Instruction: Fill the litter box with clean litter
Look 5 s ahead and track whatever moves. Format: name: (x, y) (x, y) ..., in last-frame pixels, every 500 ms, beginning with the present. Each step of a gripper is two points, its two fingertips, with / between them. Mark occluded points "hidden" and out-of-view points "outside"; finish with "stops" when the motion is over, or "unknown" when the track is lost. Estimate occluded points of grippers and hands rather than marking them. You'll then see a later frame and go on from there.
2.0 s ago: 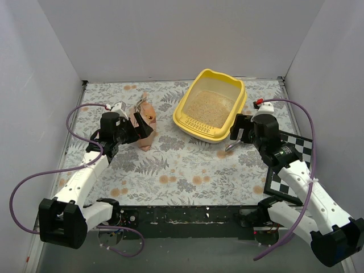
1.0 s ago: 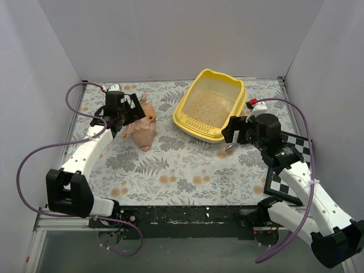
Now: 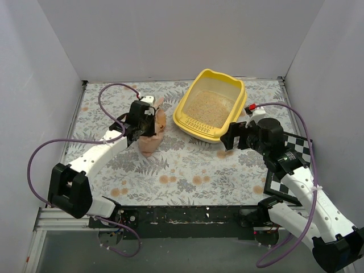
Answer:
pink litter bag: (152, 130) (151, 156) (166, 164) (190, 167) (194, 161) (184, 152) (182, 149) stops
long gold bag clip: (152, 111) (156, 132) hidden (212, 160) (207, 148) (197, 141) (194, 139) (195, 137) (196, 134) (211, 134) (230, 161)
robot's left gripper: (153, 129)/(154, 130) (146, 150)/(147, 150) (169, 160)/(170, 161) (191, 150)/(191, 151) (181, 145)/(181, 146) (167, 136)/(169, 139) (167, 125)/(180, 143) (151, 131)/(171, 140) (148, 131)/(169, 137) stops
robot's right gripper: (221, 137)/(239, 133) (222, 132)/(240, 128) (223, 130)/(241, 125) (226, 129)/(245, 123) (222, 132)/(239, 124) (206, 144)/(217, 129) (200, 150)/(206, 131) (194, 149)/(201, 131) (197, 139)/(198, 138) (215, 133)/(215, 133) (238, 169)/(238, 169)

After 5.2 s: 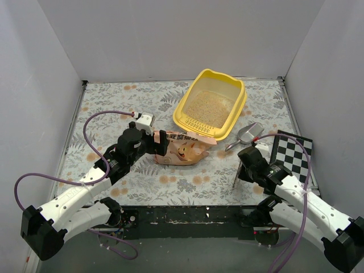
robot's left gripper: (149, 134)/(169, 140) (148, 134)/(168, 139) (140, 123)/(159, 114) (145, 139)/(153, 123) (151, 138)/(156, 121) (154, 137)/(160, 120) (162, 122)/(162, 121) (162, 122)/(162, 121) (161, 128)/(161, 128) stops
robot's right gripper: (242, 174)/(242, 174) (240, 166)/(252, 171) (229, 139)/(241, 142) (223, 138)/(236, 139) (222, 139)/(234, 140) (222, 143)/(234, 144) (223, 143)/(234, 143) (214, 131)/(226, 128) (199, 126)/(208, 115) (195, 129)/(200, 117) (191, 130)/(194, 120)

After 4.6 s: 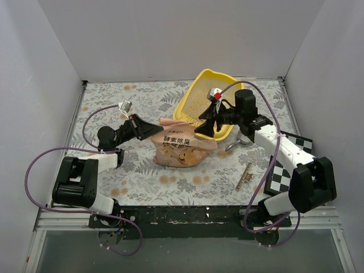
pink litter bag: (182, 144) (182, 144) (183, 144) (183, 145) (183, 146) (183, 147) (184, 149) (182, 152) (183, 154) stops
robot's left gripper: (163, 127)/(163, 127) (163, 128)/(163, 128) (164, 124)/(164, 124) (162, 106)/(168, 112) (178, 110)/(185, 123) (175, 134)/(182, 147) (179, 142)/(179, 143) (172, 142)/(173, 143) (169, 148)/(170, 149) stops
robot's right gripper: (194, 130)/(198, 117) (190, 132)/(192, 123) (189, 133)/(189, 133) (191, 133)/(191, 133) (189, 137)/(189, 137) (190, 138)/(190, 138) (191, 139)/(191, 139) (199, 138)/(202, 124) (196, 132)/(196, 132) (190, 144)/(190, 144) (189, 153)/(189, 153)

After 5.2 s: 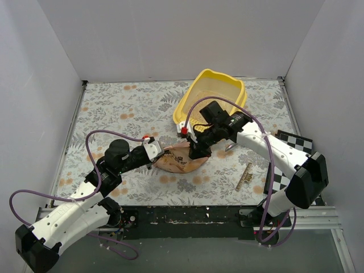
pink litter bag: (181, 158) (180, 159) (177, 150) (170, 144) (170, 146) stops
metal scoop: (246, 135) (246, 135) (246, 135) (246, 135) (246, 135) (246, 135) (246, 135) (246, 135) (246, 137) (251, 132) (243, 97)
robot's left gripper: (168, 149)/(169, 150) (169, 149)/(169, 150) (167, 131)/(167, 132) (160, 122)/(160, 123) (156, 132)/(157, 133) (157, 131)/(159, 134) (160, 132)/(161, 135) (162, 133)/(164, 136) (163, 134)/(165, 137) (163, 134)/(165, 137) (164, 130)/(165, 133)
robot's right gripper: (188, 160)/(188, 160) (184, 162)/(185, 151) (180, 148)/(187, 138) (169, 141)/(178, 132) (178, 134)/(189, 125) (216, 127)/(234, 124) (237, 143)/(250, 149) (230, 143)/(241, 151) (231, 147)/(236, 151) (242, 149)/(245, 150) (247, 123)/(251, 123)

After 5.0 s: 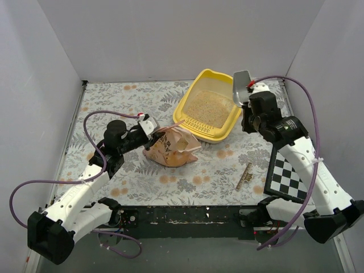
metal scoop: (242, 94) (201, 106) (197, 110) (196, 112) (195, 112) (195, 112) (190, 113) (186, 112) stops
robot's left gripper: (164, 130)/(166, 132) (161, 127)/(164, 130) (160, 105)/(169, 120) (175, 81)/(184, 92) (182, 94)/(186, 99) (184, 99)/(184, 100) (177, 99)/(178, 99) (175, 101)/(175, 101) (174, 101)/(174, 101) stops
robot's right gripper: (244, 123)/(248, 122) (214, 135)/(216, 132) (219, 132)/(222, 129) (219, 133)/(222, 129) (217, 132)/(219, 127) (217, 130)/(220, 125) (216, 133)/(223, 118) (200, 131)/(206, 117) (201, 128)/(204, 120) stops

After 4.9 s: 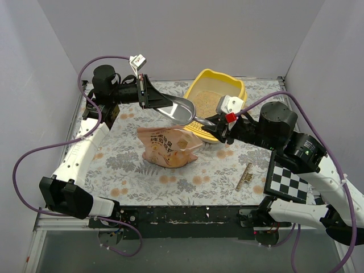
metal scoop: (184, 112) (186, 113) (196, 119) (216, 129) (213, 119) (191, 107) (184, 107) (188, 109) (180, 103) (173, 95) (172, 97)
robot's left gripper: (173, 103)/(173, 103) (173, 103)/(173, 103) (171, 106)/(173, 108) (168, 109)/(173, 110) (170, 110)/(174, 110) (173, 109)/(172, 105) (172, 110)/(171, 109) (169, 106)/(169, 106) (156, 97)/(156, 97) (153, 96)/(153, 96) (152, 97)/(152, 96)
robot's right gripper: (201, 126)/(203, 120) (201, 126)/(203, 120) (208, 127)/(211, 122) (217, 125)/(220, 120) (214, 112)/(217, 107) (194, 105)/(197, 99) (189, 107)/(192, 100) (200, 112)/(203, 105) (204, 108)/(221, 92) (201, 92)/(207, 83) (201, 102)/(201, 98)

